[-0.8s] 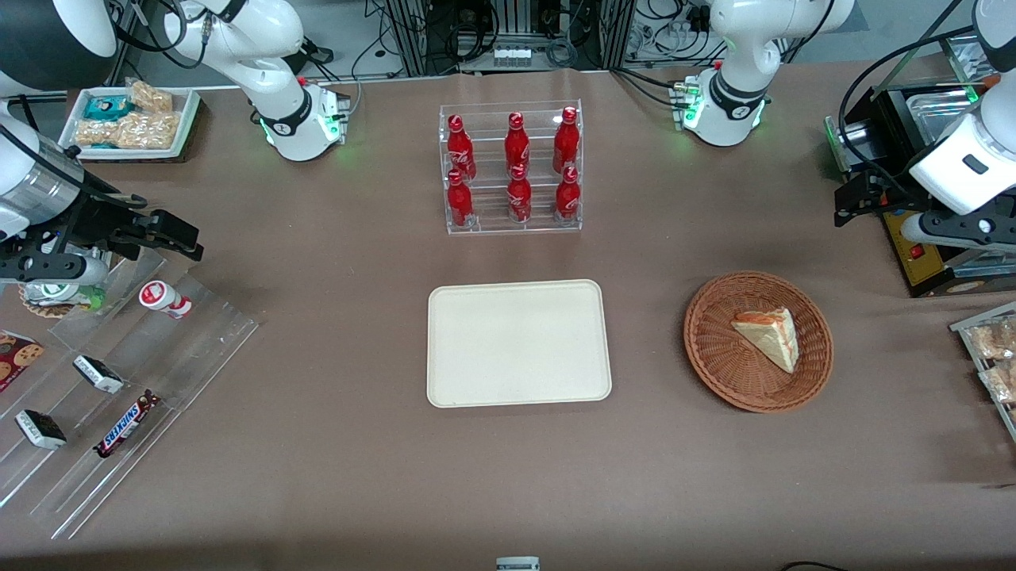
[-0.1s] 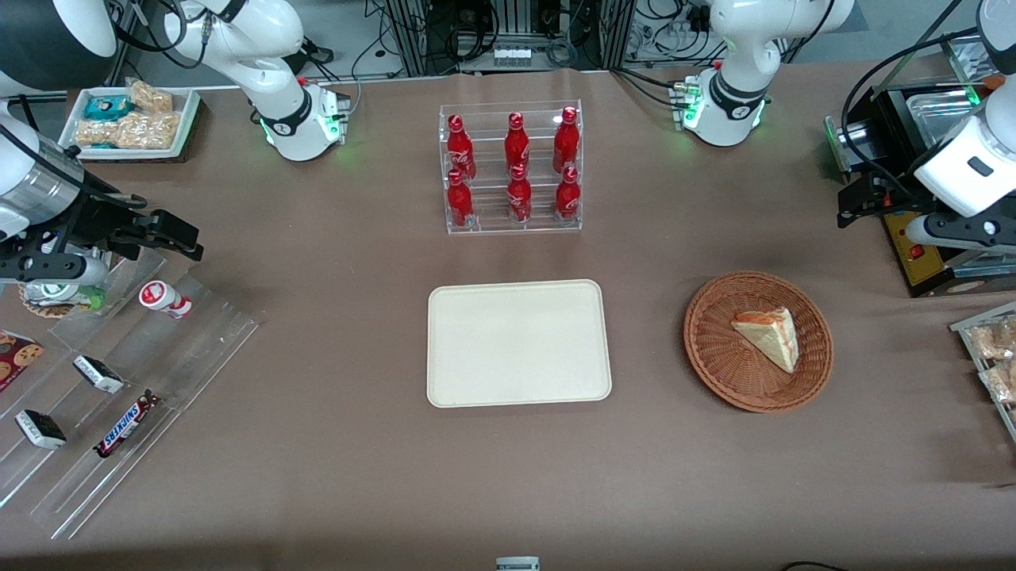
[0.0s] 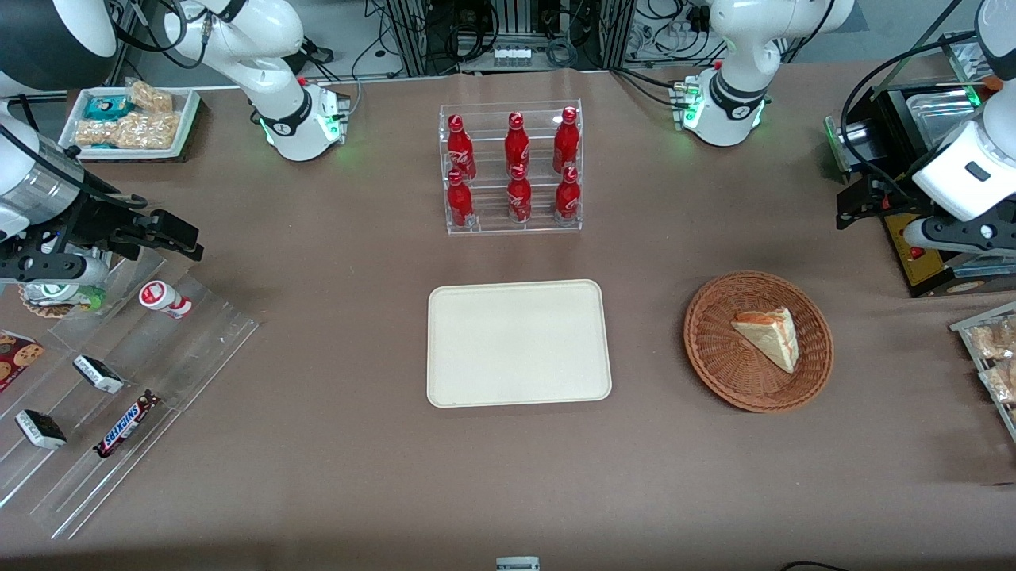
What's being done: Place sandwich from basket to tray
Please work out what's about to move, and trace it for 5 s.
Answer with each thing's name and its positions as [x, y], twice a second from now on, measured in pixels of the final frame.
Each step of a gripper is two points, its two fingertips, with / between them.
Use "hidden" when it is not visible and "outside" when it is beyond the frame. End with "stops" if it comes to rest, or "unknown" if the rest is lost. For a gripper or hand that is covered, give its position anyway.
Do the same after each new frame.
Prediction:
triangular sandwich: [770, 336] [770, 336] [770, 336] [770, 336] [770, 336] [771, 338] [758, 343] [670, 347] [569, 353] [524, 345] [516, 341]
gripper: [841, 224]/[906, 230] [834, 239]/[893, 243] [803, 273]/[854, 276] [786, 304]/[827, 287] [778, 337]/[799, 302] [764, 335]/[778, 308] [769, 333]/[773, 326] [668, 332]/[673, 327] [561, 340]/[567, 338] [517, 321]/[524, 319] [503, 326]/[531, 321]

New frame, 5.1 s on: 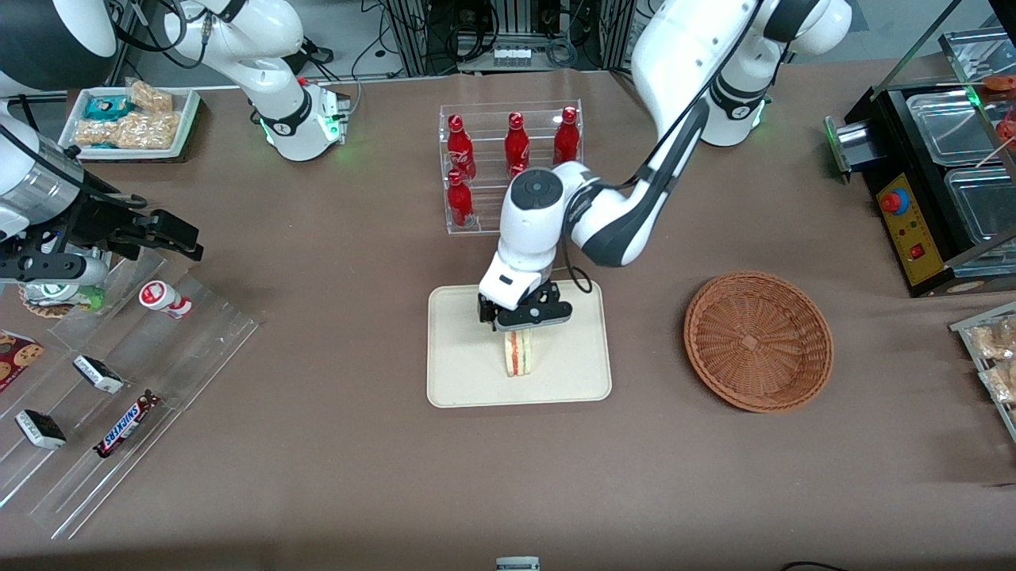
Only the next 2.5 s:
gripper: [497, 328]/[534, 321] [560, 314]/[609, 300] [669, 328]/[718, 309] [760, 298]/[813, 281] [813, 257]/[875, 250] [852, 226]/[917, 226]

